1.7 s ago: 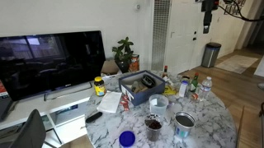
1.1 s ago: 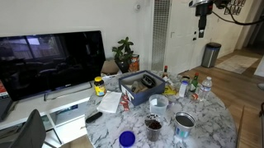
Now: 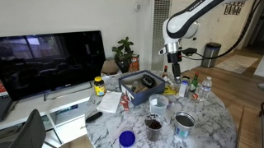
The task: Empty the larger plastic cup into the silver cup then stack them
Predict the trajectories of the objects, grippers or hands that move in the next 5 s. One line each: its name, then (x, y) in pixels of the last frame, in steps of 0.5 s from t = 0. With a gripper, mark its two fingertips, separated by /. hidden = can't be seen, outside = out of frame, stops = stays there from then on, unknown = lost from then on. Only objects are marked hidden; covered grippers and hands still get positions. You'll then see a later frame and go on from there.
large clear plastic cup: (158, 106) (158, 106) (158, 106) (158, 106) (159, 104) (163, 97) (178, 81) (189, 76) (192, 77) (197, 88) (197, 91)
gripper: (177, 81)/(179, 84) (172, 86)/(171, 89) (165, 94)/(161, 98) (164, 98)/(161, 100) (162, 99)/(162, 99) (166, 89)/(165, 90) (181, 70)/(181, 70) (188, 67)/(188, 68) (191, 67)/(191, 68) (194, 77)/(194, 78) (193, 79)/(193, 80)

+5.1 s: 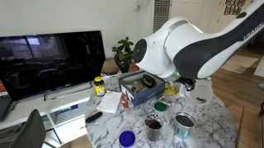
large clear plastic cup: (197, 92) (196, 98) (196, 104) (193, 104) (190, 102) (188, 100) (187, 98) (185, 96) (185, 94) stops
gripper: (193, 80)/(193, 81) (193, 91)/(193, 92) (192, 95)/(192, 96) (190, 93)/(191, 94) (188, 90)/(188, 91) (185, 89)/(185, 90) (184, 88)/(184, 88) (185, 86)/(185, 87) (185, 83)/(185, 84) stops

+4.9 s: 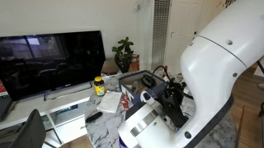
large clear plastic cup: (185, 93) (189, 91) (192, 89) (196, 87) (185, 90) (174, 95) (164, 101) (159, 104) (158, 106) stops
gripper: (184, 82)/(185, 83) (182, 85)/(182, 86) (184, 77)/(184, 78) (192, 74)/(192, 75) (184, 78)/(184, 79) (174, 84)/(174, 84) (167, 91)/(167, 91) (164, 96)/(164, 96) (163, 99)/(163, 99) (163, 99)/(161, 101) (170, 92)/(166, 97)

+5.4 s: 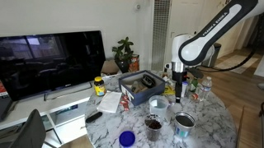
silver metal cup: (184, 125) (184, 125) (184, 125) (184, 125) (184, 125) (187, 118) (185, 100) (173, 96) (164, 94) (158, 96) (158, 102)
gripper: (178, 95)/(178, 102) (182, 106)/(185, 115) (185, 112)/(188, 119) (186, 113)/(189, 121) (187, 117)/(187, 119) (188, 112)/(188, 113) (188, 89)/(188, 90) (181, 81)/(181, 81) (169, 89)/(168, 89) (164, 92)/(164, 92) (165, 96)/(164, 97)

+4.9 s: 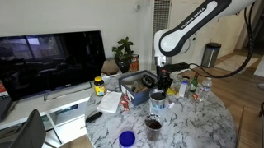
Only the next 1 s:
silver metal cup: (158, 100) (159, 108) (159, 108)
gripper: (165, 96)/(164, 96) (168, 94)/(161, 97) (169, 81)/(157, 84)

